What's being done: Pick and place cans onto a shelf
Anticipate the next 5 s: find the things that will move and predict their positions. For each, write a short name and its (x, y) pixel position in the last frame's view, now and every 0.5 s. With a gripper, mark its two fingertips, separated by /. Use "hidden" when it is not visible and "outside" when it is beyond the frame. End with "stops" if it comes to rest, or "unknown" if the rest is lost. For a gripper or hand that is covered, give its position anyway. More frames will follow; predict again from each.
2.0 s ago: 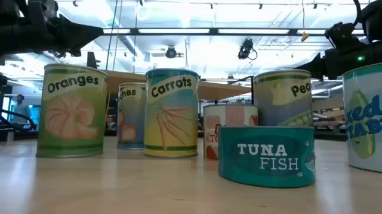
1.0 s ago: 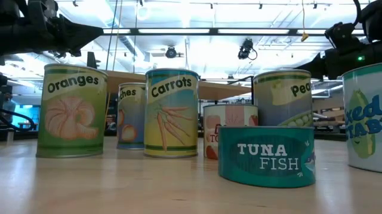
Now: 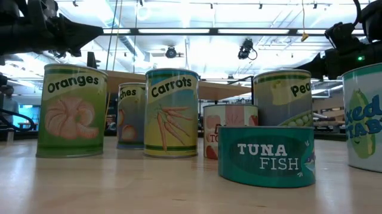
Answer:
robot's left gripper: (103, 31)/(103, 31) (102, 27)/(101, 25) (102, 27)/(101, 25) outside outside outside outside outside outside outside outside
robot's right gripper: (288, 74)/(289, 73) (287, 62)/(289, 64) (288, 47)/(288, 59) (296, 19)/(291, 32) outside outside outside outside outside outside outside

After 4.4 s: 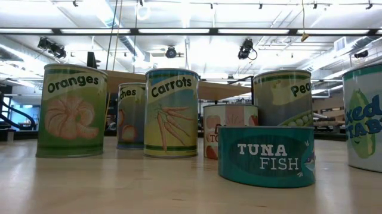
green oranges can: (72, 111) (72, 111) (72, 111) (72, 111) (72, 111) (73, 110) (67, 109) (72, 100) (86, 73) (102, 52) (84, 88)
robot's left gripper: outside outside (54, 34)/(45, 21) (64, 66)/(65, 56) (75, 76)/(80, 66) (67, 88)/(71, 79) (69, 84)/(69, 84) (80, 71)/(80, 71) (94, 53)/(94, 53) (109, 34)/(109, 34) (87, 48)/(87, 48)

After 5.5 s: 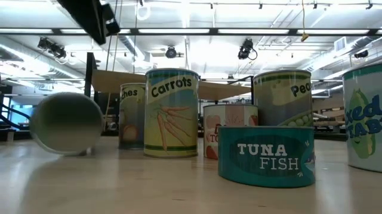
green oranges can: (67, 123) (41, 123) (15, 123) (42, 83) (81, 33) (152, 16) (169, 33) (172, 55) (172, 64) stops
robot's left gripper: (99, 42)/(94, 37) (63, 71)/outside (47, 116)/outside (31, 140)/outside (102, 50)/(66, 32) (158, 25)/(158, 14) (171, 42)/(176, 30) (177, 63)/(184, 54) (175, 75)/(184, 66) (168, 64)/(178, 54) (159, 60)/(169, 51)
robot's right gripper: outside outside outside outside outside outside (193, 19)/(197, 28) (194, 26)/(198, 34) (194, 25)/(198, 33) stops

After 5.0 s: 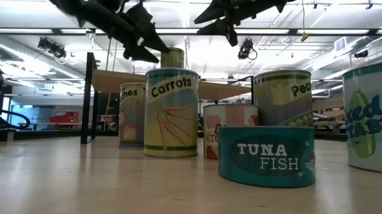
green oranges can: (173, 65) (173, 65) (175, 65) (179, 65) (181, 64) (181, 64) (181, 64) (185, 65) (193, 67) stops
robot's left gripper: (159, 60)/(169, 51) (151, 58)/(158, 50) (156, 70)/(165, 66) (165, 66)/(174, 63) (152, 63)/(152, 52) (152, 62)/(155, 48) (154, 67)/(161, 58) (159, 66)/(168, 60) (171, 69)/(182, 66) (168, 67)/(175, 60) (177, 63)/(183, 54)
robot's right gripper: (194, 22)/(197, 32) (200, 29)/(204, 37) (200, 36)/(204, 43) (203, 39)/(207, 46) (205, 42)/(209, 49) (200, 49)/(204, 55) (201, 52)/(205, 58) (201, 53)/(205, 58) (202, 55)/(207, 60) (206, 57)/(211, 61) (207, 58)/(212, 62)

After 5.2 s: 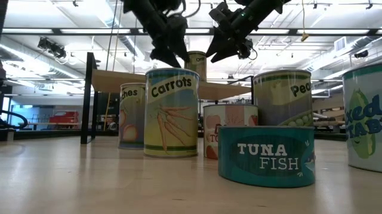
green oranges can: (195, 68) (202, 71) (206, 74) (207, 75) (208, 75) stops
robot's left gripper: (181, 69)/(189, 62) (191, 71)/(200, 66) (187, 76)/(196, 73) (186, 75)/(193, 73) (189, 77)/(197, 76) (188, 75)/(196, 74) (192, 77)/(197, 75) (195, 72)/(201, 71) (196, 75)/(203, 75) (189, 59)/(193, 55) (185, 50)/(187, 37)
robot's right gripper: (206, 57)/(211, 61) (210, 62)/(215, 65) (213, 65)/(218, 68) (219, 69)/(224, 72) (218, 69)/(224, 71) (217, 68)/(223, 70) (217, 68)/(221, 70) (217, 67)/(222, 69) (216, 66)/(221, 68) (228, 57)/(232, 60) (234, 34)/(237, 40)

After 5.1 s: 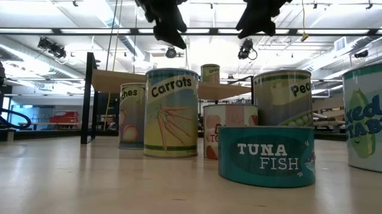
robot's left gripper: (184, 47)/(185, 31) (163, 33)/(158, 4) (141, 39)/(126, 18) (153, 57)/(126, 44) (165, 67)/(139, 59) (167, 63)/(133, 53) (159, 75)/(127, 62) (159, 83)/(126, 74) (159, 95)/(126, 87) (156, 107)/(123, 101) (154, 112)/(132, 107)
robot's right gripper: (236, 30)/(238, 37) (247, 13)/(248, 22) outside/(254, 9) outside/(255, 10) (251, 1)/(254, 11) (250, 1)/(253, 11) (250, 1)/(253, 11) (249, 0)/(252, 10) outside/(250, 8) stops

